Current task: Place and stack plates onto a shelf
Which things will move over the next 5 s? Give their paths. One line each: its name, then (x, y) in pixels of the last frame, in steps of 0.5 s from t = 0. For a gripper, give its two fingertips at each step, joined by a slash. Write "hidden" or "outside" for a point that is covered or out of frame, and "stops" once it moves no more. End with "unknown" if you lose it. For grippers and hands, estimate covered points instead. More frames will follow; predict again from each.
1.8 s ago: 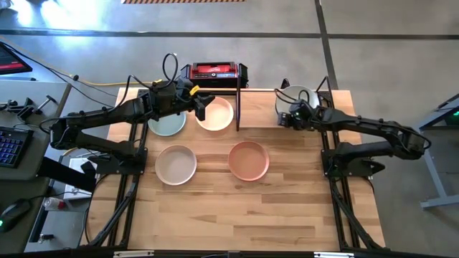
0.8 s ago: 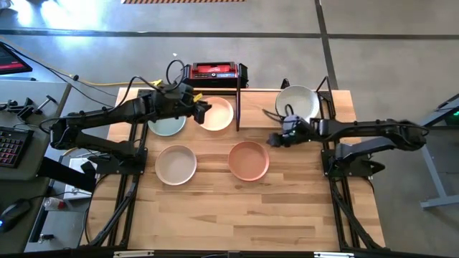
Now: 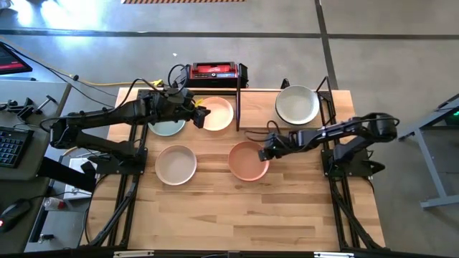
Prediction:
terracotta plate: (249, 161) (250, 160) (250, 159) (256, 151) (264, 132) (264, 114) (260, 102) (255, 107) stops
robot's right gripper: (263, 154)/(268, 153) (265, 155)/(267, 155) (266, 153)/(266, 153) (271, 144)/(271, 144) (282, 130)/(282, 130) (285, 110)/(285, 110) (278, 105)/(278, 105) (271, 106)/(271, 106) stops

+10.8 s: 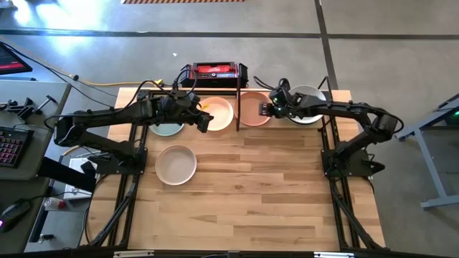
robot's left gripper: (210, 115)/(213, 117) (210, 115)/(213, 117) (210, 115)/(213, 118) (210, 115)/(213, 118) (210, 115)/(213, 118) (210, 115)/(213, 118) (210, 115)/(213, 118) (209, 113)/(213, 116) (204, 142)/(208, 144) (197, 161)/(201, 163) (194, 170)/(199, 173)
robot's right gripper: (265, 112)/(269, 112) (263, 116)/(267, 116) (266, 116)/(270, 116) (269, 114)/(273, 115) (263, 109)/(267, 109) (256, 119)/(260, 118) (250, 133)/(253, 132) (248, 150)/(251, 148) (248, 151)/(250, 149) stops

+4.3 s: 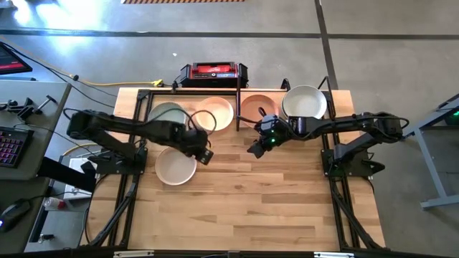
beige plate: (176, 165) (176, 165) (176, 165) (176, 165) (177, 163) (185, 156) (196, 145) (207, 136) (213, 131) (216, 129) (218, 129)
robot's left gripper: (201, 153)/(206, 155) (195, 168)/(200, 171) (192, 171)/(197, 174) (190, 174)/(194, 177) (191, 177)/(191, 177) (185, 177)/(185, 178) (189, 168)/(189, 168) (195, 153)/(195, 153) (198, 147)/(198, 147) (202, 144)/(202, 144) (204, 145)/(204, 145)
robot's right gripper: (248, 151)/(250, 149) (248, 152)/(250, 150) (248, 158)/(250, 156) (248, 163)/(250, 161) (248, 162)/(250, 159) (244, 156)/(247, 154) (233, 136)/(235, 134) (236, 127)/(238, 124) (237, 128)/(241, 126) (237, 127)/(240, 125) (239, 124)/(240, 123)

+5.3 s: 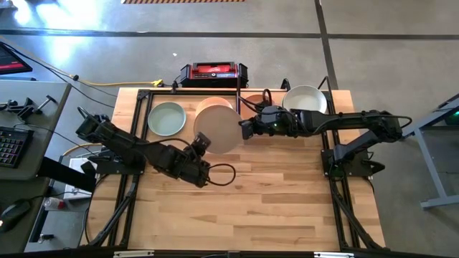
beige plate: (218, 130) (219, 128) (221, 127) (239, 112) (256, 96) (263, 96) (263, 105) (261, 108) stops
robot's left gripper: (205, 145)/(205, 145) (206, 147)/(204, 150) (206, 144)/(205, 150) (198, 136)/(199, 143) (193, 132)/(195, 139) (193, 132)/(195, 139) (193, 132)/(195, 139) (193, 132)/(195, 139) (193, 132)/(195, 139) (193, 131)/(195, 138) (185, 125)/(188, 131)
robot's right gripper: (240, 124)/(240, 124) (240, 124)/(240, 124) (243, 119)/(243, 119) (256, 100)/(256, 100) (277, 87)/(277, 87) (287, 90)/(287, 90) (281, 99)/(281, 99) (278, 102)/(278, 102) (276, 101)/(277, 101) (270, 105)/(273, 105) (259, 122)/(262, 121)

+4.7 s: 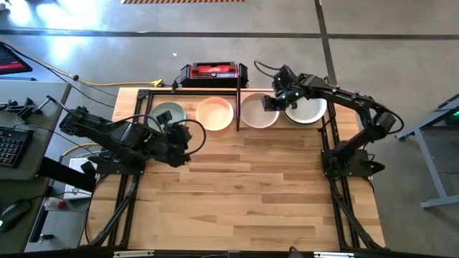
teal plate: (166, 119) (166, 119) (166, 119) (166, 119) (167, 119) (168, 120) (169, 122) (179, 129) (189, 137) (199, 143) (205, 145)
robot's left gripper: (189, 128)/(192, 135) (180, 125)/(184, 130) (177, 123)/(180, 128) (173, 127)/(177, 131) (172, 129)/(176, 133) (172, 134)/(175, 138) (174, 136)/(174, 137) (179, 140)/(179, 140) (186, 146)/(186, 146) (185, 161)/(185, 161) (188, 157)/(188, 157)
robot's right gripper: (265, 111)/(268, 111) (257, 130)/(259, 129) (255, 137)/(258, 135) (256, 137)/(258, 135) (256, 137)/(258, 135) (255, 137)/(258, 136) (255, 136)/(258, 135) (252, 141)/(255, 140) (243, 150)/(245, 148) (241, 147)/(245, 146) (233, 133)/(237, 132)

